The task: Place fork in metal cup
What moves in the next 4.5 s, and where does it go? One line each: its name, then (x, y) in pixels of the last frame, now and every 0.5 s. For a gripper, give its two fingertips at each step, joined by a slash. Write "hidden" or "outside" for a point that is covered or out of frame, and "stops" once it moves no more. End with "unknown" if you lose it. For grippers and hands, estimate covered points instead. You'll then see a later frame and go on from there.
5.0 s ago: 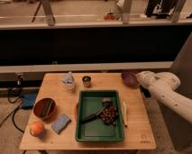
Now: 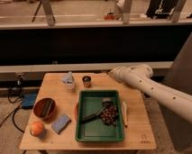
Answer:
metal fork: (103, 73) (101, 73) (99, 73) (98, 73) (96, 75) (95, 76) (94, 77) stops
robot's right gripper: (109, 76)/(109, 75) (107, 74)/(106, 73) (105, 73)/(104, 72) (103, 74)/(103, 73) (101, 76)/(101, 75) (100, 78)/(99, 77) (100, 79)/(99, 78) (99, 78)/(98, 77) (101, 79)/(96, 74) (105, 82)/(93, 70)

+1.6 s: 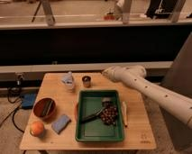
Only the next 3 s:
metal fork: (97, 73) (96, 75) (95, 77) (94, 77) stops
robot's right gripper: (103, 75)/(103, 74) (101, 77)/(100, 76) (100, 78)/(99, 77) (100, 78)/(99, 78) (99, 77)/(98, 77) (102, 80)/(95, 73) (105, 82)/(92, 70)

